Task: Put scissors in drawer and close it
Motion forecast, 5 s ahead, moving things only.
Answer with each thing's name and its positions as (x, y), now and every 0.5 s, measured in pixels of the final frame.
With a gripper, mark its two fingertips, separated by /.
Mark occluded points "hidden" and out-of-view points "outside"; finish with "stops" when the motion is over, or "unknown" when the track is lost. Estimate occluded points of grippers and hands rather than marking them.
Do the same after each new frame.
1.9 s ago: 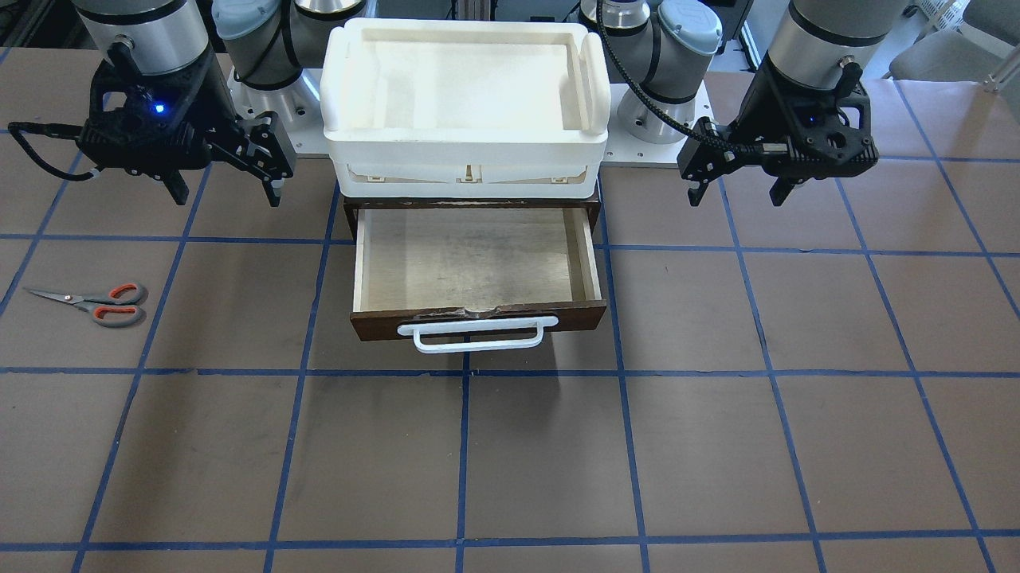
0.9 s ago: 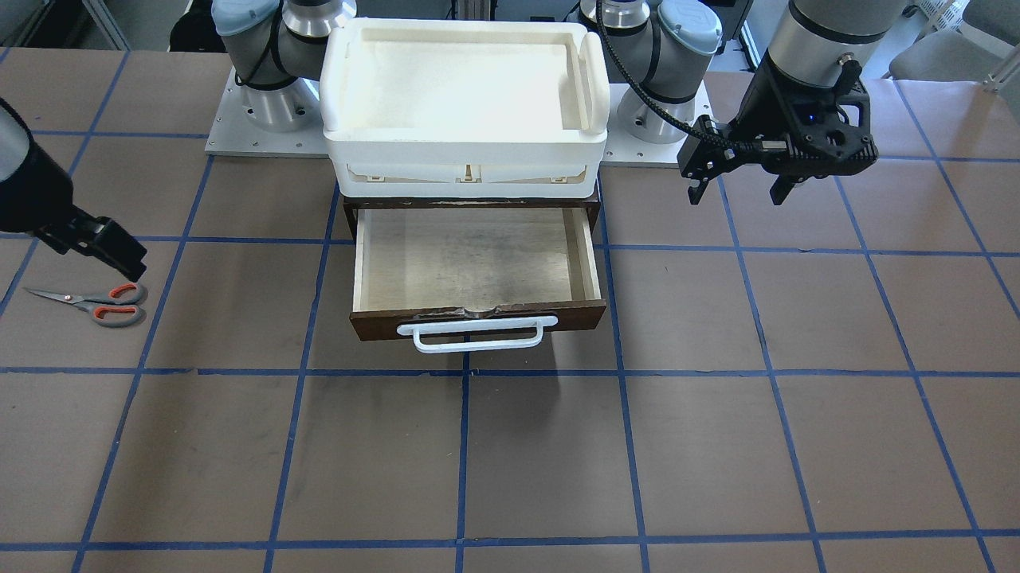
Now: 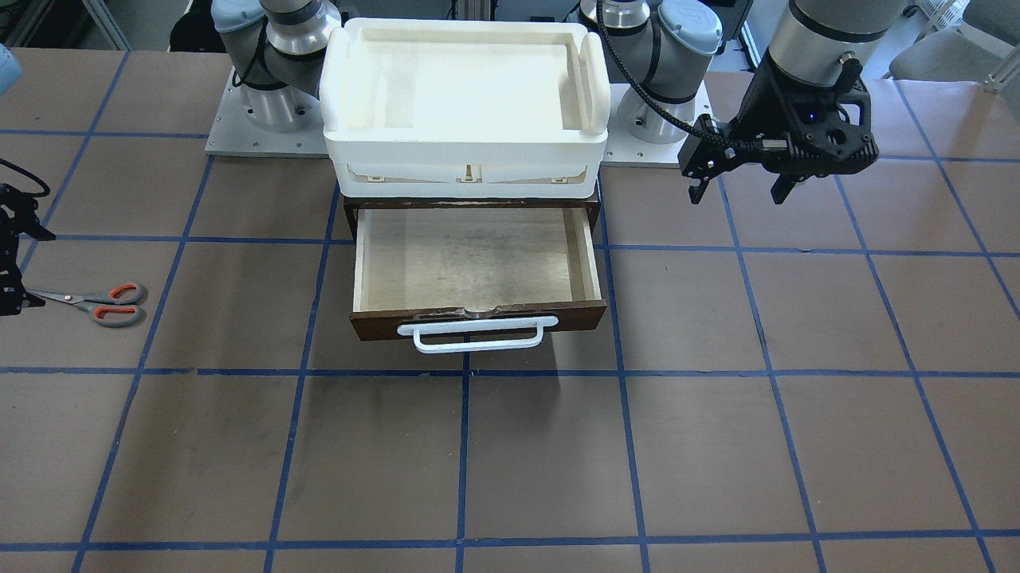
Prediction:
grey and orange scissors: (89, 302) (89, 302) (89, 302) (89, 302) (89, 302) (89, 302) (90, 302) (90, 301) (91, 299) (116, 289) (144, 277)
robot's right gripper: (72, 296)/(78, 238) (75, 296)/(87, 242) (88, 309)/(100, 260) (97, 307)/(108, 263) (105, 306)/(114, 267) (104, 307)/(112, 272) (113, 303)/(120, 271) (116, 299)/(120, 281) (104, 307)/(108, 289) (90, 313)/(95, 293) (142, 297)/(147, 277)

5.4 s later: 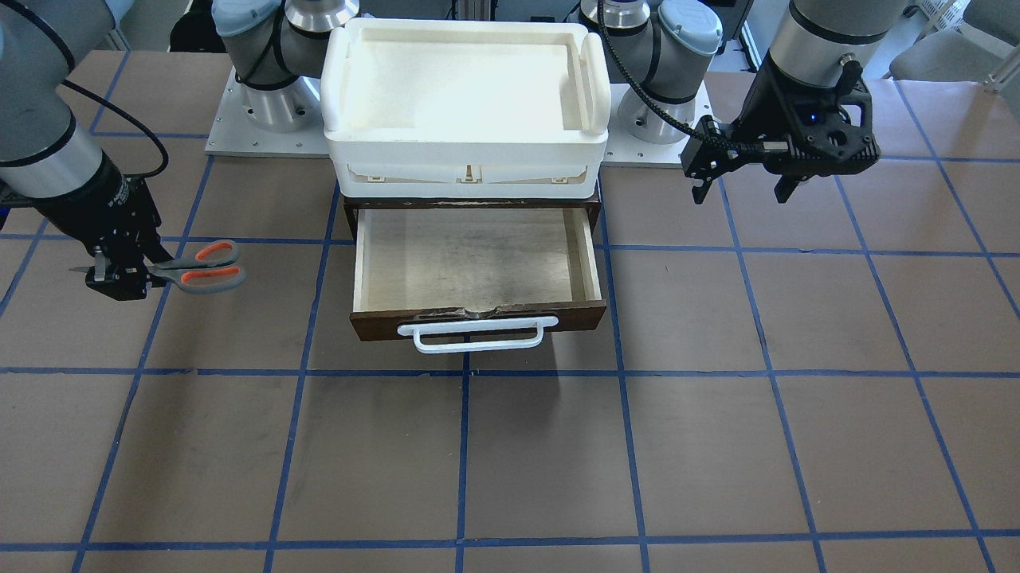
grey and orange scissors: (166, 267) (275, 263) (384, 259) (462, 258) (467, 263) (469, 267) stops
robot's right gripper: (185, 286)/(189, 264) (280, 268)/(283, 245) (430, 265)/(432, 244) (474, 275)/(476, 254) (472, 275)/(473, 255) (472, 272)/(474, 252) (471, 269)/(472, 250) (474, 272)/(475, 253) (473, 272)/(475, 252) (479, 274)/(481, 244) (494, 277)/(496, 247)

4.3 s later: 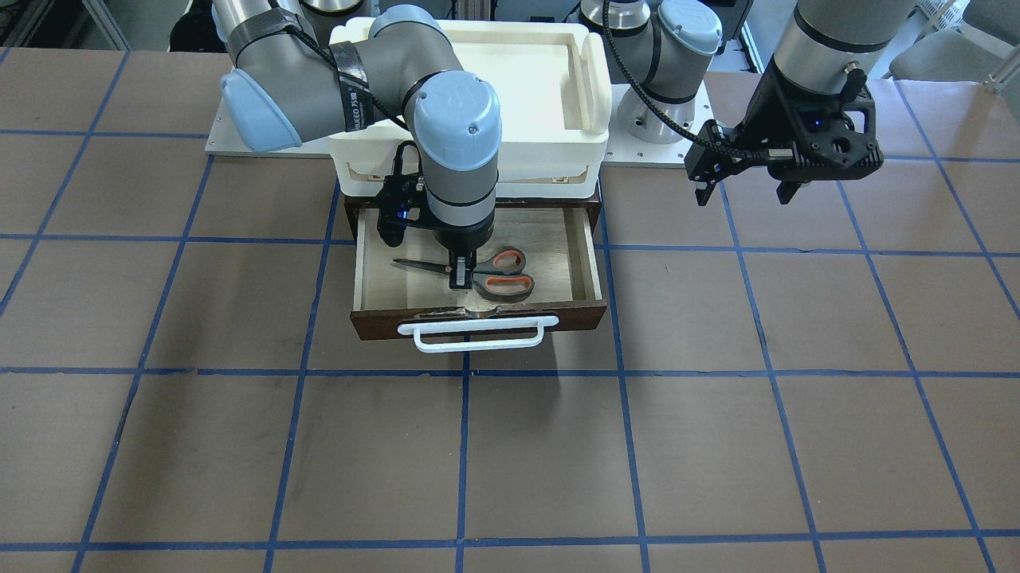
robot's left gripper: (783, 192)/(707, 195) (790, 187)/(715, 192) (783, 192)/(709, 196) (781, 198)/(705, 201) (740, 237)/(660, 233) (640, 318)/(564, 314) (573, 373)/(503, 371) (546, 389)/(481, 389) (544, 368)/(480, 370) (545, 355)/(481, 358) (545, 343)/(481, 347)
robot's right gripper: (475, 273)/(476, 249) (490, 273)/(491, 243) (481, 293)/(481, 262) (353, 303)/(347, 269) (255, 257)/(226, 221) (252, 234)/(184, 206) (267, 235)/(189, 223) (271, 225)/(189, 222) (274, 216)/(192, 214) stops

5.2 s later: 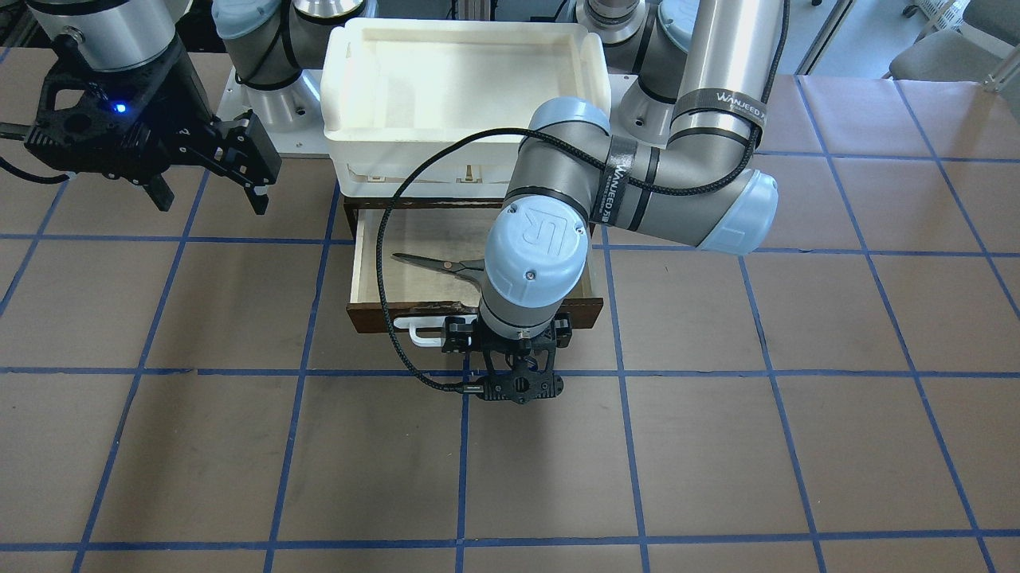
grey and orange scissors: (467, 267) (465, 257) (465, 251) (465, 242) (465, 231) (465, 221) hidden hidden hidden hidden hidden
wooden drawer with white handle: (473, 271) (470, 261) (470, 255) (470, 247) (469, 238) (469, 228) (469, 221) (470, 214) (470, 210) stops
robot's left gripper: (542, 337)/(479, 341) (539, 324)/(475, 328) (539, 316)/(476, 320) (542, 301)/(480, 308) (539, 286)/(479, 296) (536, 275)/(476, 286) (538, 262)/(480, 274) (540, 255)/(482, 267) (541, 245)/(484, 258) stops

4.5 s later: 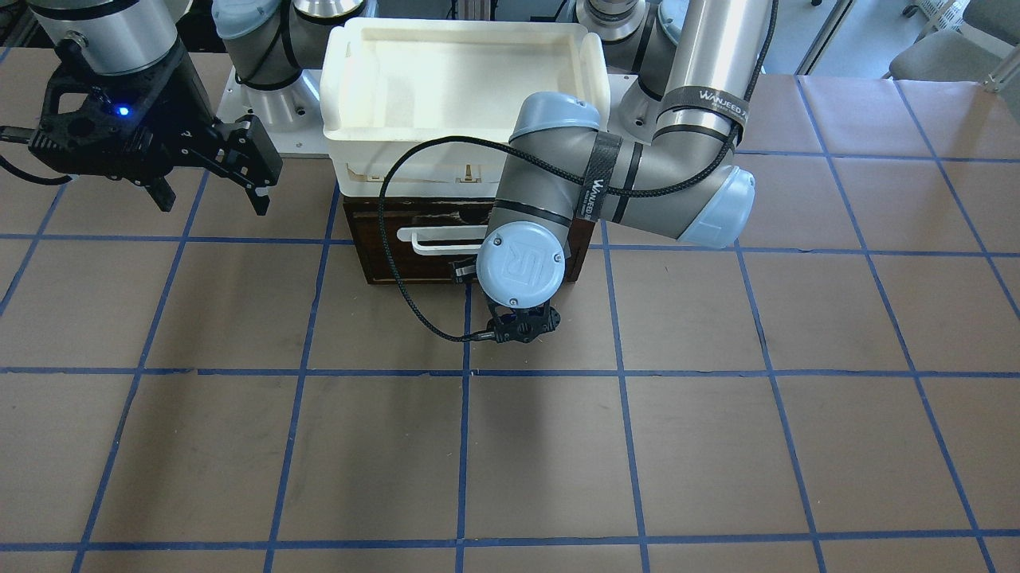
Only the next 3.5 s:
robot's left gripper: (542, 240)/(486, 254) (542, 239)/(486, 254) (557, 269)/(495, 284) (633, 302)/(562, 309) (731, 281)/(652, 283) (789, 259)/(708, 254) (791, 227)/(709, 222) (789, 223)/(708, 219)

